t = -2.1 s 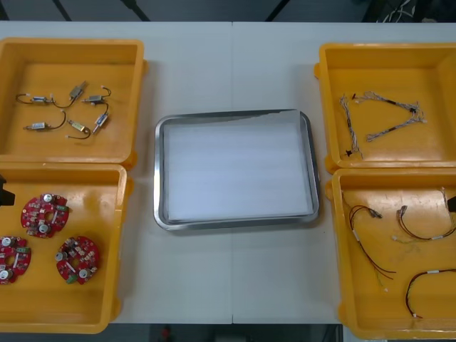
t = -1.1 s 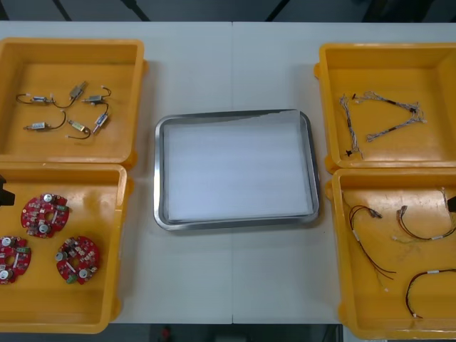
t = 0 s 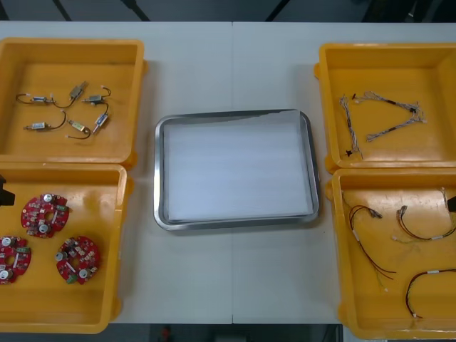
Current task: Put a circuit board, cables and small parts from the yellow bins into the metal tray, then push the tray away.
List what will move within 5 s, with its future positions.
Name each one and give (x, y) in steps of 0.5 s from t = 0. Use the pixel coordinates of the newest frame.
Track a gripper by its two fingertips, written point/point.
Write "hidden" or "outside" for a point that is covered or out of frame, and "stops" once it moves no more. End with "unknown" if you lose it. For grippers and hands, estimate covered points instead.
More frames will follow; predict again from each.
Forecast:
left gripper: (14, 199)/(5, 182) (14, 199)/(5, 182) (14, 199)/(5, 182) (14, 199)/(5, 182) (14, 199)/(5, 182) (14, 199)/(5, 182) (14, 199)/(5, 182) (14, 199)/(5, 182) (13, 202)/(4, 184) (7, 201)/(2, 185) (1, 214)/(2, 197)

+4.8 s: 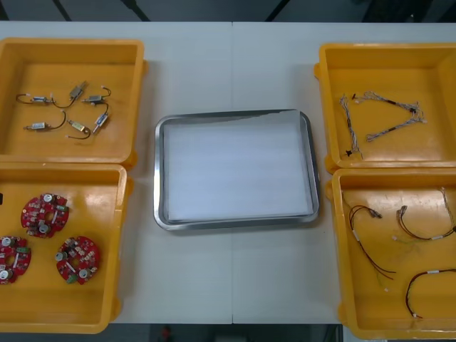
red and black cable: (431, 284) (431, 284) (431, 284) (431, 284) (431, 284) (431, 284) (431, 282) (430, 276) (447, 276) hidden (455, 181)
left gripper: (1, 199)/(0, 185) (0, 235)/(5, 215) (0, 255)/(11, 232) (0, 262)/(17, 238) (0, 261)/(18, 236) (0, 261)/(18, 235) (0, 262)/(20, 238) (1, 261)/(20, 240) (5, 256)/(17, 243) (7, 254)/(16, 244) (8, 254)/(16, 247)
right gripper: outside (448, 276)/(432, 246) (444, 278)/(429, 248) (436, 281)/(424, 252) (430, 281)/(419, 252) (428, 281)/(416, 252) (427, 279)/(417, 254) (429, 270)/(425, 261) outside outside outside

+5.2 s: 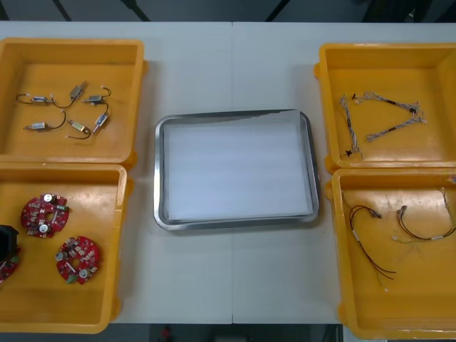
red round circuit board: (2, 260) (2, 246) (2, 226) (20, 205) (60, 179) (111, 172) (154, 172) (177, 181) (189, 186) (193, 188) (194, 190)
red and black cable: (455, 181) (450, 175) (437, 177) (423, 178) (420, 178) stops
left gripper: (9, 254)/(16, 249) (4, 242)/(12, 237) (4, 221)/(10, 216) (23, 196)/(30, 191) (60, 170)/(67, 165) (109, 163)/(116, 158) (151, 163)/(158, 158) (173, 172)/(180, 167) (184, 177)/(191, 172) (187, 180)/(197, 173) (178, 180)/(200, 166)
right gripper: outside (454, 191)/(452, 185) (442, 190)/(439, 184) (429, 190)/(426, 184) (425, 190)/(423, 184) stops

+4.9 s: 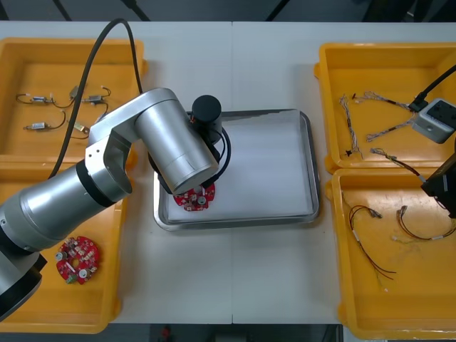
red and black cable: (420, 178) (420, 178) (420, 178) (408, 177) (378, 173) (349, 169) (311, 169) (290, 178) (269, 187) stops
left gripper: (181, 184)/(202, 170) (168, 167)/(192, 150) (155, 150)/(182, 130) (131, 132)/(157, 108) (89, 110)/(110, 84) (48, 88)/(62, 60) (17, 72)/(28, 43) (15, 76)/(27, 50) (13, 81)/(27, 56) (19, 96)/(34, 74) (25, 103)/(41, 82)
right gripper: (425, 190)/(423, 184) (425, 190)/(423, 184) (425, 190)/(423, 184) (413, 187)/(411, 181) (383, 181)/(381, 175) (353, 175)/(352, 169) (315, 174)/(313, 168) (292, 185)/(292, 179) (270, 196)/(270, 190) (271, 204)/(271, 194) (291, 195)/(290, 176)

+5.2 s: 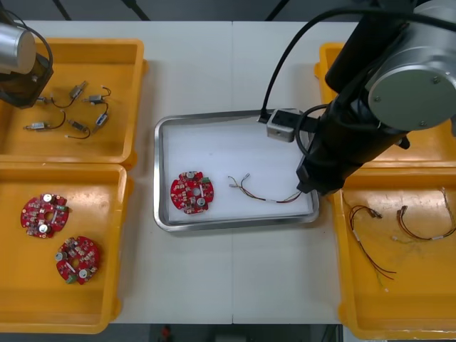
small silver solenoid with wire: (36, 99) (36, 99) (36, 99) (36, 99) (36, 102) (38, 93) (30, 81) (40, 71) (75, 79) (121, 97) (166, 115)
left gripper: (27, 105)/(43, 85) (23, 110)/(39, 88) (26, 110)/(45, 90) (31, 110)/(44, 96) (37, 108)/(43, 101) (40, 98)/(46, 92) (31, 88)/(40, 80) (40, 80)/(52, 71) (75, 87)/(87, 78) (121, 105)/(130, 96) (166, 122)/(173, 114)
right gripper: (301, 190)/(300, 167) (351, 144)/(342, 133) (400, 118)/(375, 114) (428, 118)/(397, 110) (429, 120)/(401, 105) (411, 122)/(390, 103) (403, 125)/(389, 104) (393, 130)/(382, 108) (387, 132)/(379, 114) (387, 135)/(381, 122) (386, 137)/(383, 131)

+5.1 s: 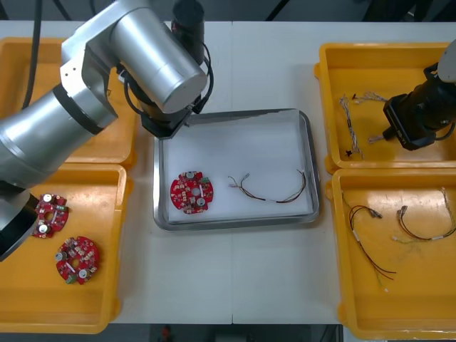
small silver solenoid with wire: (175, 118) (180, 134) (184, 147) stops
grey twisted cable: (398, 130) (416, 117) (429, 106) (421, 103) (412, 99) (405, 101) (353, 118) (295, 134) (263, 145) (265, 147) (265, 148)
left gripper: (175, 125)/(182, 118) (179, 140)/(186, 132) (181, 151)/(189, 142) (171, 146)/(186, 131) (161, 141)/(183, 120) (110, 105)/(128, 79) (58, 84)/(69, 56) (36, 87)/(44, 60) (25, 99)/(34, 74) (22, 115)/(29, 91) (18, 120)/(24, 97)
right gripper: (386, 138)/(383, 133) (411, 125)/(406, 121) (430, 115)/(423, 112) (426, 115)/(420, 111) (422, 114)/(416, 110) (416, 116)/(410, 112) (362, 133)/(357, 129) (306, 144)/(302, 139) (274, 149)/(271, 144) (280, 153)/(275, 141) (289, 158)/(279, 138)

